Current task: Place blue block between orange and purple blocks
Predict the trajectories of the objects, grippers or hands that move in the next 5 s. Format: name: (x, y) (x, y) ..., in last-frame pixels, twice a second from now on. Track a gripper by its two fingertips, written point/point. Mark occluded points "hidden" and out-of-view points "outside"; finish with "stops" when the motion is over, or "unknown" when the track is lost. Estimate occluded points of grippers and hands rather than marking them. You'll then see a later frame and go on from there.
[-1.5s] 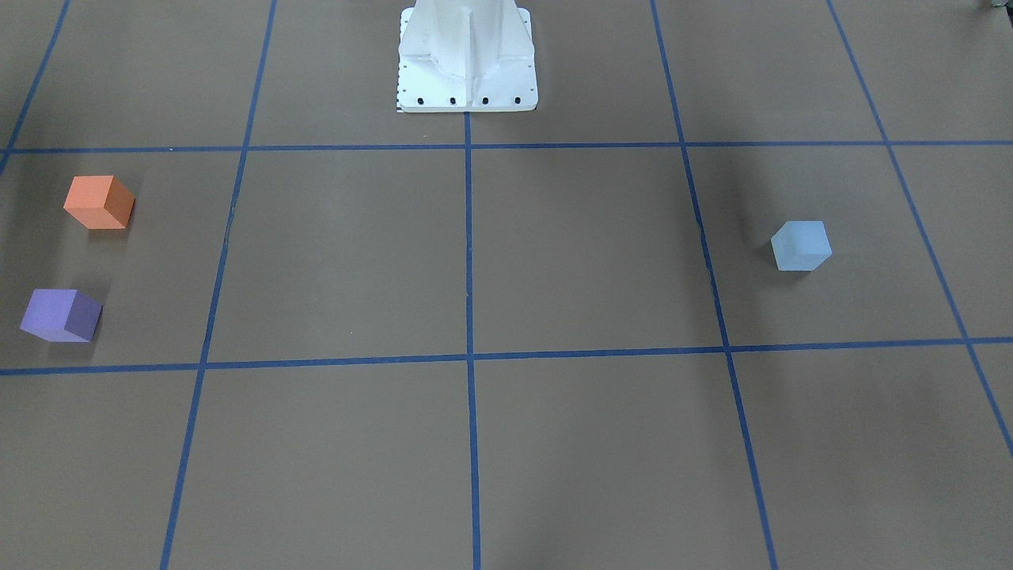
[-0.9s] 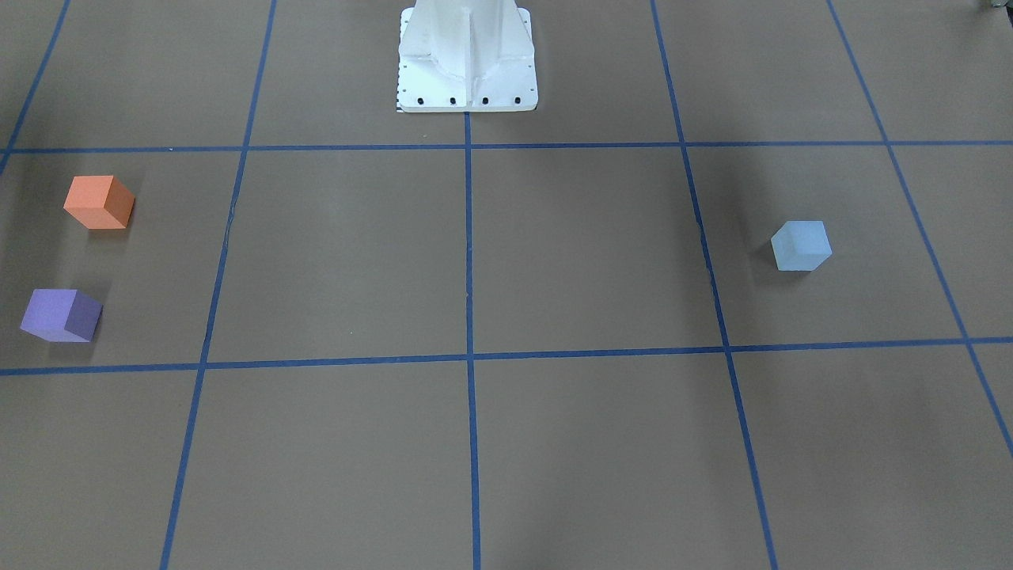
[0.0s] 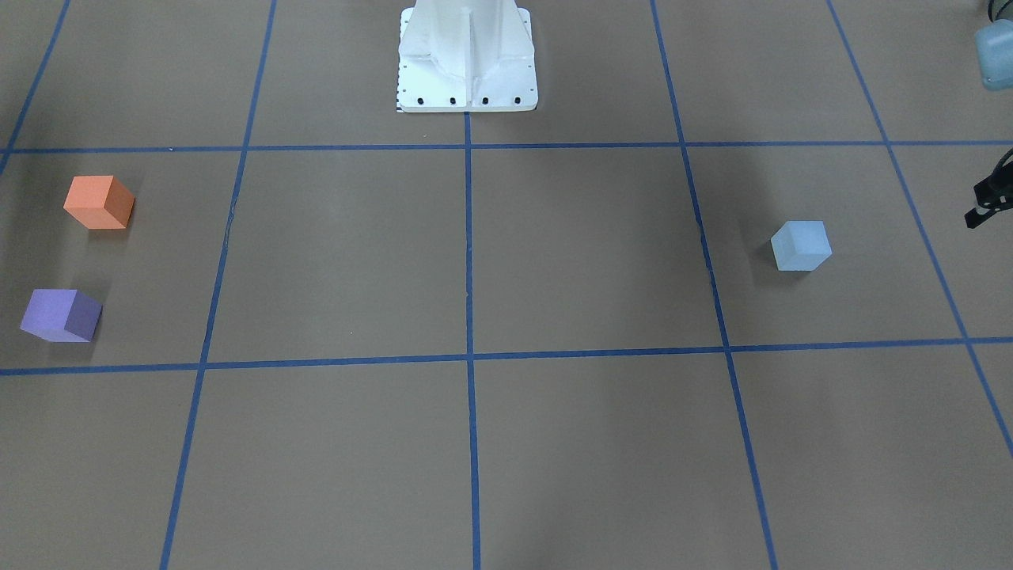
light blue block: (801, 245) (801, 245) (801, 245) (801, 245) (801, 245) (801, 245) (797, 245) (775, 244) (690, 250) (575, 262) (489, 281)
robot's left gripper: outside/(972, 224) (963, 237)/(905, 228) (880, 239)/(829, 236) (843, 240)/(792, 241) (832, 240)/(782, 242) (823, 242)/(776, 245) (813, 247)/(778, 248) (792, 240)/(760, 239) (723, 249)/(688, 249) (590, 255)/(553, 257) (506, 277)/(471, 278)

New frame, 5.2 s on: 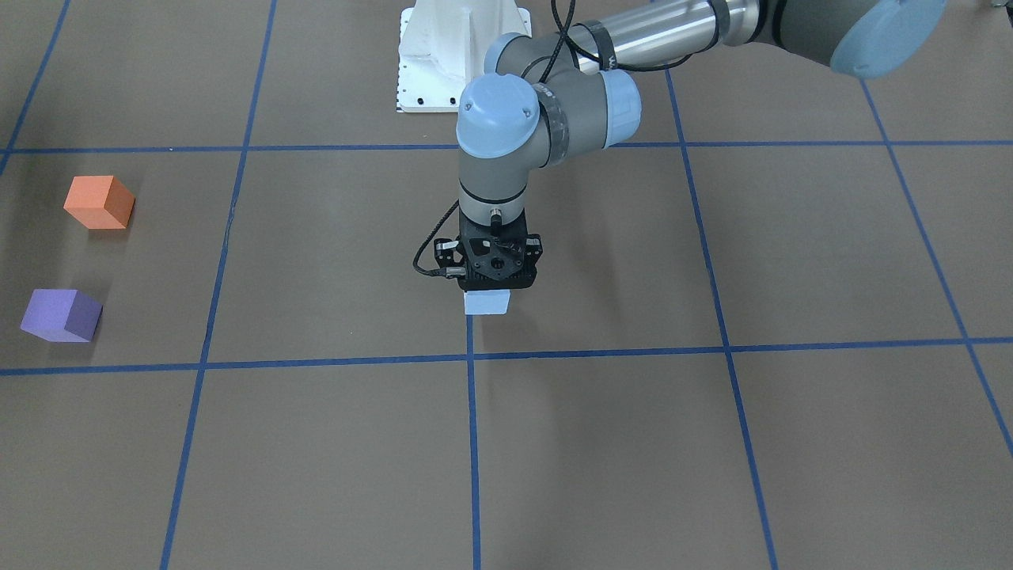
robot's left gripper: (501, 285)/(467, 286) (496, 284)/(464, 285) (490, 282)/(453, 283) (503, 293)/(445, 293) (593, 348)/(531, 341) (771, 358)/(708, 350) (929, 334)/(865, 326) (984, 316)/(919, 308) stops
robot's right gripper: outside outside outside outside outside (157, 268)/(84, 277) (387, 251)/(320, 254) (490, 257)/(429, 255) (502, 280)/(446, 276) (495, 284)/(440, 280) (489, 287)/(435, 283)

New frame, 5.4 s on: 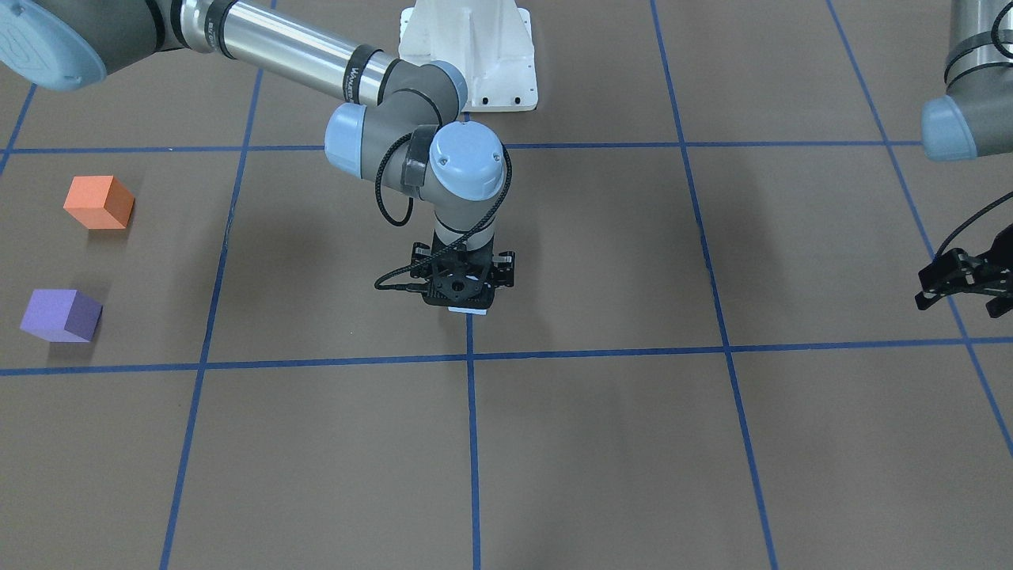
light blue block: (469, 287) (432, 275) (396, 263) (306, 254) (138, 247) (51, 245) (43, 248) (55, 252) (69, 250) (80, 251) (90, 252)
robot's right gripper: (487, 290)/(437, 285) (487, 286)/(453, 282) (432, 264)/(394, 260) (268, 246)/(223, 247) (129, 245)/(83, 248) (70, 238)/(27, 241) (59, 250)/(17, 250) (75, 252)/(35, 253) (89, 250)/(51, 251) (104, 249)/(66, 251) (109, 252)/(71, 253)

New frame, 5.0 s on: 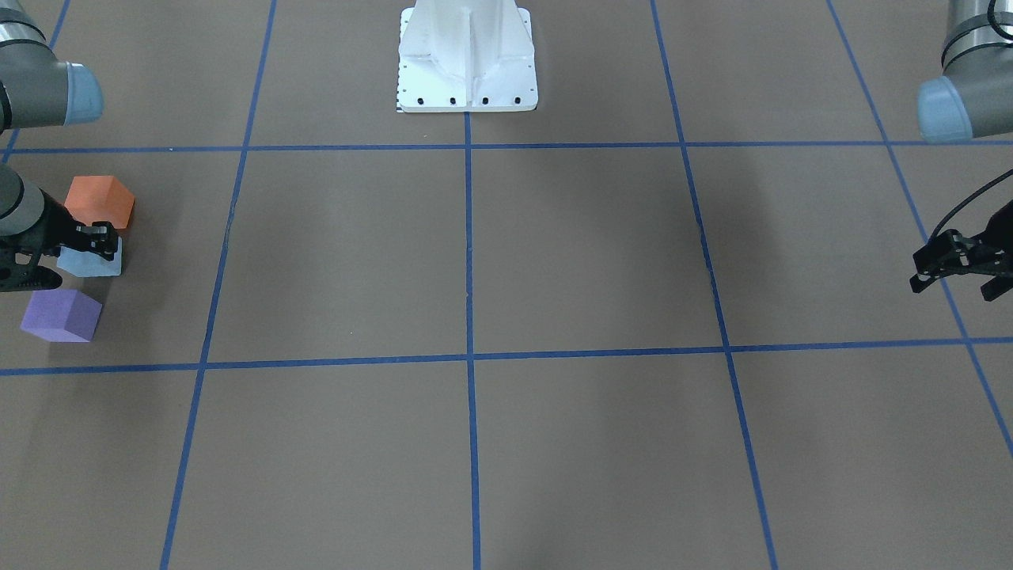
robot's left gripper: (981, 297)/(915, 288) (981, 296)/(915, 288) (980, 296)/(915, 288) (984, 295)/(918, 286) outside/(971, 272) outside/(997, 276) outside outside outside stops
robot's right gripper: (109, 252)/(71, 253) (106, 253)/(70, 254) (114, 250)/(50, 253) (62, 251)/outside outside outside outside outside outside outside outside

